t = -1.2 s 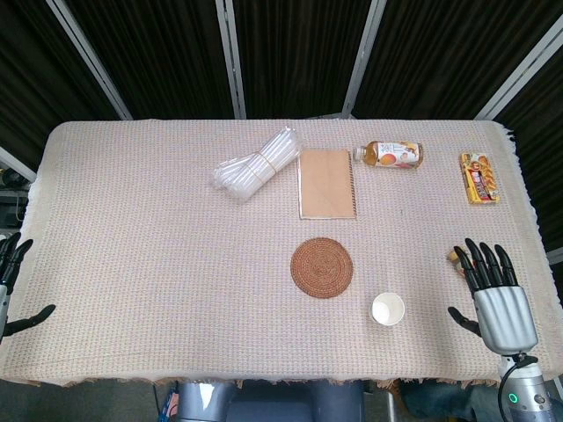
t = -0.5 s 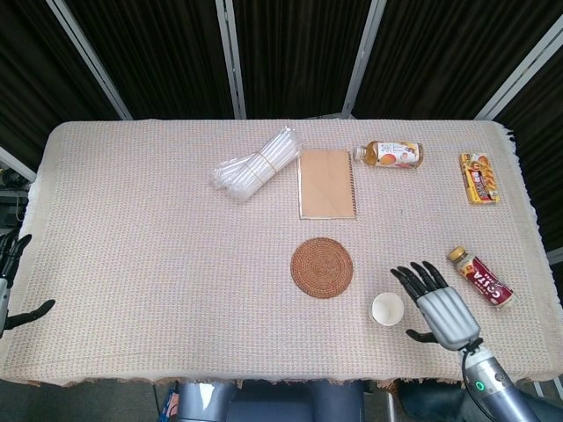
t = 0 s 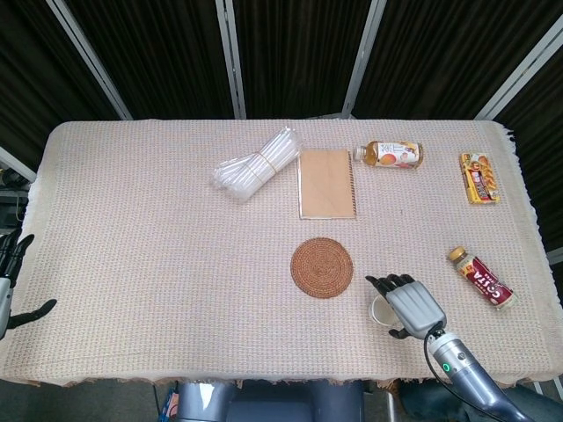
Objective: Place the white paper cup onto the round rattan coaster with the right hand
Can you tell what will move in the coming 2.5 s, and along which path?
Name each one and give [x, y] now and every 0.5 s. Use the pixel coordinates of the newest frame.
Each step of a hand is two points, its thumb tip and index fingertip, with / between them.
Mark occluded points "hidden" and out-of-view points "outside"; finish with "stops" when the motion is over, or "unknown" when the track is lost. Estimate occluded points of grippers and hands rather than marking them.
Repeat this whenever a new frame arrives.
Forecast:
white paper cup: [387, 309] [382, 306] [357, 288] [320, 264] [322, 258] [324, 256]
right robot hand: [390, 332]/[366, 277] [380, 320]/[366, 285] [356, 303]/[340, 267] [318, 276]/[302, 243] [323, 279]/[300, 233] [362, 283]/[342, 224]

